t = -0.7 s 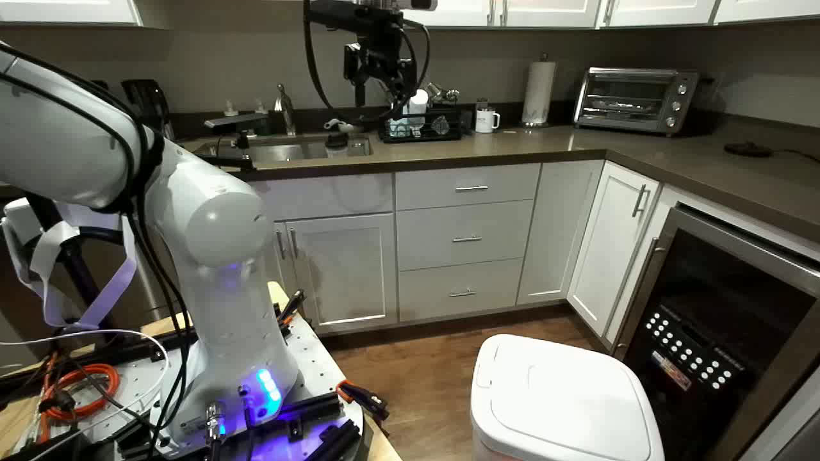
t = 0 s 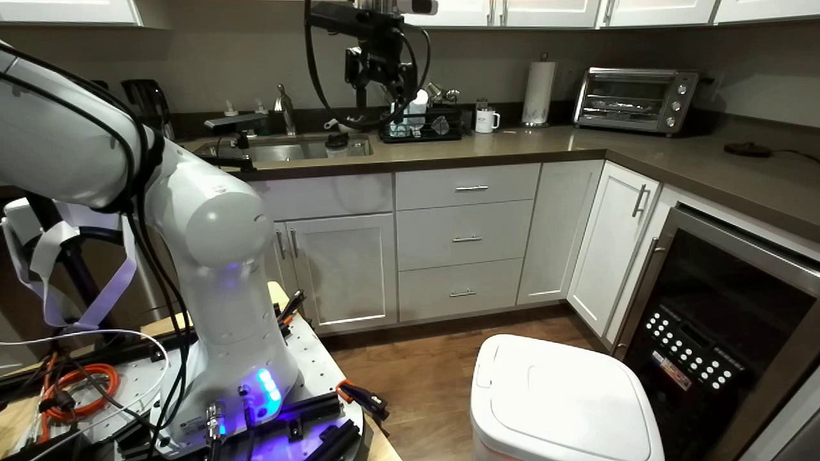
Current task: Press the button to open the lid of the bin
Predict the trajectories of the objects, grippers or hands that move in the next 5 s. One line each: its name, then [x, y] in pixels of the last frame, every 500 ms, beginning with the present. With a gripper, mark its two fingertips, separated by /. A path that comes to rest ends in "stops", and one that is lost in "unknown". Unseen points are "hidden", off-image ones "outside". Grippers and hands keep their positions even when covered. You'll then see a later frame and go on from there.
white bin lid: [568, 400] [568, 400] [568, 400] [568, 400] [568, 400] [568, 400] [568, 400] [576, 392] [602, 374] [631, 377] [648, 378]
black robot gripper: [361, 110]/[397, 122] [391, 172]/[426, 187] [420, 235]/[456, 252] [447, 292]/[480, 312] [463, 332]/[486, 349] [472, 350]/[483, 358] [478, 364]/[481, 365] [479, 363]/[481, 365] [471, 333]/[474, 335] [447, 287]/[451, 288] [433, 259]/[437, 260]

